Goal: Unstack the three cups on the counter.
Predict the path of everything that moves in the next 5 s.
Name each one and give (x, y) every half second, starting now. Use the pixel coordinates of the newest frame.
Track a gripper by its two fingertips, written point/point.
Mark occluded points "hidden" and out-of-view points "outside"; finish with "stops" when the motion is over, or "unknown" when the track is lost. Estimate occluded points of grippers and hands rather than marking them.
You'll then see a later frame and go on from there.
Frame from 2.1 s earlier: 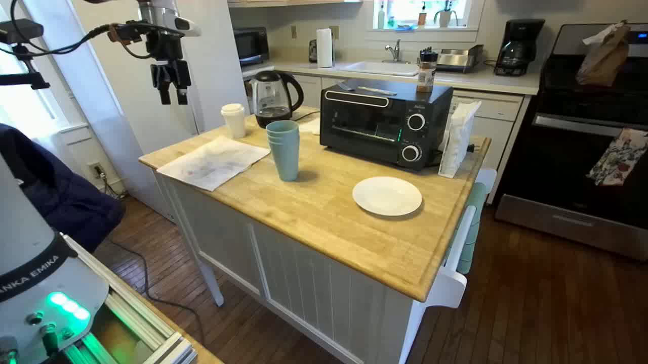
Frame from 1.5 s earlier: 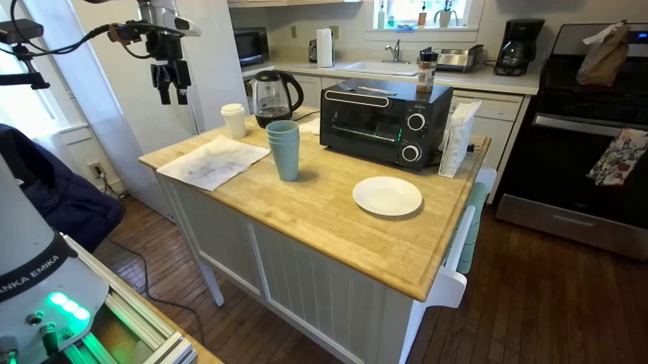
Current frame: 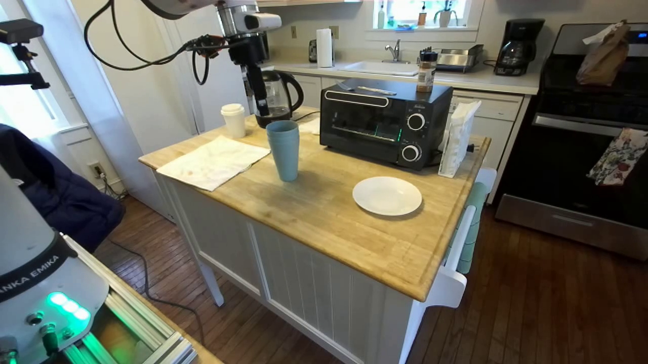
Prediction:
teal plastic cup: (283, 146) (283, 146) (283, 146) (283, 146) (283, 145) (283, 143) (284, 140) (286, 137) (286, 133) (285, 116) (285, 98)
teal plastic cup: (285, 151) (285, 151) (285, 151) (285, 151) (284, 150) (284, 148) (285, 145) (287, 142) (287, 139) (286, 122) (286, 104)
gripper: (266, 114)/(263, 109) (276, 127)/(273, 118) (280, 134)/(277, 124) (280, 139)/(278, 130) (281, 138)/(281, 135) (283, 135)/(283, 134) (283, 131)/(283, 131) (284, 129)/(284, 129) (285, 126)/(285, 125) (285, 107)/(285, 107) (284, 86)/(284, 86)

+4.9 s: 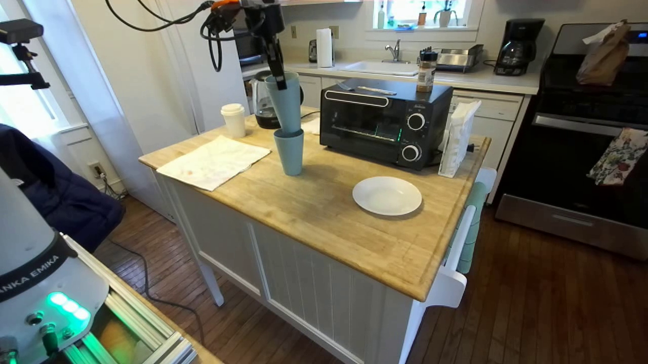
teal plastic cup: (285, 99) (278, 89) (262, 92) (243, 110) (245, 138) (250, 148) (253, 149) (256, 144) (257, 145) stops
teal plastic cup: (286, 105) (279, 96) (263, 99) (244, 116) (246, 143) (251, 153) (254, 154) (257, 149) (258, 150) stops
gripper: (284, 89)/(284, 88) (282, 79)/(282, 78) (258, 72)/(258, 72) (244, 98)/(243, 98) (245, 127)/(245, 126) (250, 139)/(250, 139) (254, 139)/(253, 138) (256, 135)/(256, 134) (255, 131)/(255, 131) (255, 135)/(254, 131) (255, 140)/(252, 128)

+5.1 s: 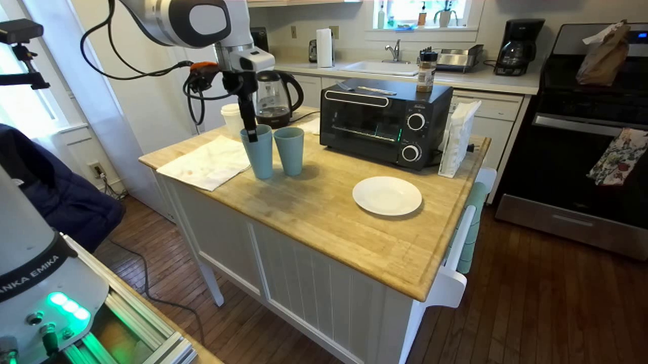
teal plastic cup: (258, 149) (258, 149) (257, 148) (256, 142) (255, 140) (255, 133) (256, 116) (252, 93) (257, 94) (257, 116) (259, 142)
gripper: (254, 141)/(252, 128) (255, 142)/(254, 135) (256, 137)/(256, 136) (256, 129)/(256, 128) (253, 129)/(253, 129) (255, 124)/(255, 124) (254, 103)/(253, 103) (249, 79)/(249, 79) (254, 73)/(254, 72) (256, 99)/(256, 99) (259, 130)/(259, 129)

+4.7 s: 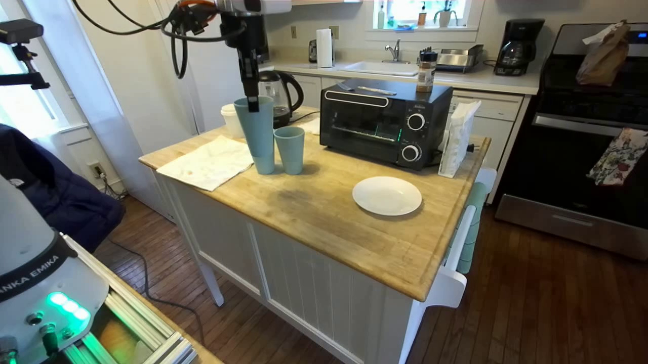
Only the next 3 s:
teal plastic cup: (256, 126) (260, 149) (262, 157) (264, 165) (266, 171) stops
gripper: (256, 111)/(256, 110) (260, 138)/(260, 137) (265, 154)/(265, 153) (267, 160)/(266, 159) (271, 159)/(270, 150) (278, 127)/(272, 110) (269, 86)/(262, 71)

